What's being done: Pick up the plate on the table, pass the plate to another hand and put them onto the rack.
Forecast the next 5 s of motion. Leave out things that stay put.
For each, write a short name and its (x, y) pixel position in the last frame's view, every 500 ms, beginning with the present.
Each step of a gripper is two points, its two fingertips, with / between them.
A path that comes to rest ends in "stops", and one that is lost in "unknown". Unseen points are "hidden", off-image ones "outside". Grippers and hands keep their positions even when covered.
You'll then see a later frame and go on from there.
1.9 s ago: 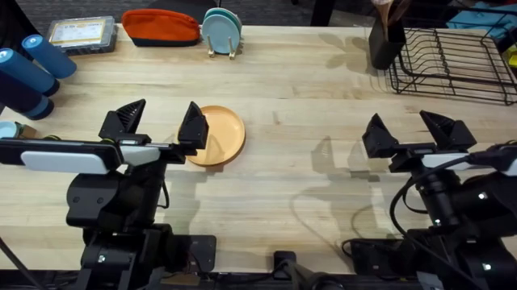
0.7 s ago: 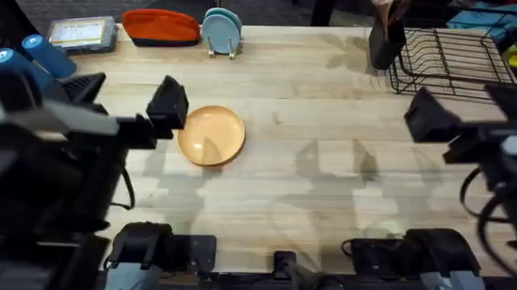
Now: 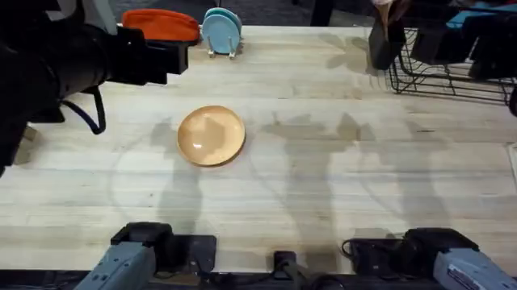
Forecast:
orange wooden plate: (211, 135) (211, 135) (211, 135) (211, 135) (211, 135) (212, 134) (214, 132) (216, 130) (232, 97) (250, 71) (254, 68)
robot's left gripper: (111, 40)/(168, 47) (119, 68)/(173, 75) (136, 95)/(182, 102) (143, 102)/(186, 108) (149, 119)/(187, 120) (162, 135)/(196, 135) (173, 134)/(191, 133) (189, 121)/(190, 121) (194, 89)/(194, 89) (219, 58)/(219, 58) (220, 57)/(220, 57)
robot's right gripper: (426, 33)/(488, 30) (426, 34)/(488, 30) (426, 34)/(488, 30) (426, 34)/(488, 30) (426, 34)/(488, 30) (426, 34)/(488, 30) (426, 34)/(488, 30) (426, 33)/(487, 31) (426, 33)/(488, 31) (426, 33)/(487, 31) (379, 38)/(418, 42)

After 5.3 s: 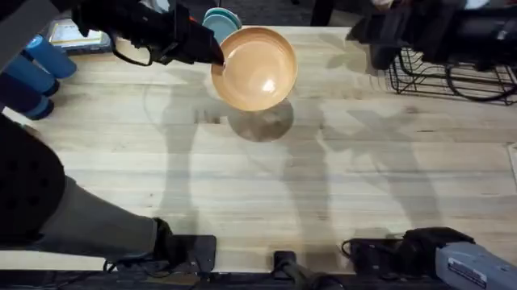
orange wooden plate: (254, 68) (254, 69) (254, 70) (254, 70) (255, 70) (255, 71) (255, 72) (257, 73) (264, 73) (291, 72) (321, 67)
robot's left gripper: (220, 57)/(220, 57) (220, 57)/(220, 57) (220, 57)/(220, 57) (220, 57)/(220, 57) (220, 57)/(220, 57) (220, 57)/(220, 57) (221, 57)/(221, 57) (210, 64)/(235, 48) (210, 64)/(235, 48) (199, 66)/(223, 47) (196, 66)/(220, 47)
robot's right gripper: (352, 27)/(383, 35) (305, 38)/(334, 41) (291, 42)/(327, 56) (287, 49)/(320, 66) (282, 57)/(315, 74) (282, 57)/(310, 73) (294, 66)/(295, 67) (296, 67)/(296, 67) (296, 67)/(296, 67) (309, 63)/(309, 63) (356, 47)/(356, 47)

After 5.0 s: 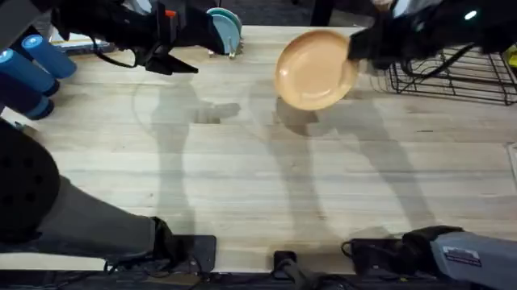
orange wooden plate: (317, 70) (404, 23) hidden hidden hidden (466, 5) (452, 22) (443, 34) stops
robot's left gripper: (196, 67)/(220, 47) (193, 57)/(218, 38) stops
robot's right gripper: (352, 50)/(352, 50) outside outside outside outside outside outside (453, 10)/(453, 10) (442, 36)/outside (439, 34)/outside (440, 29)/outside

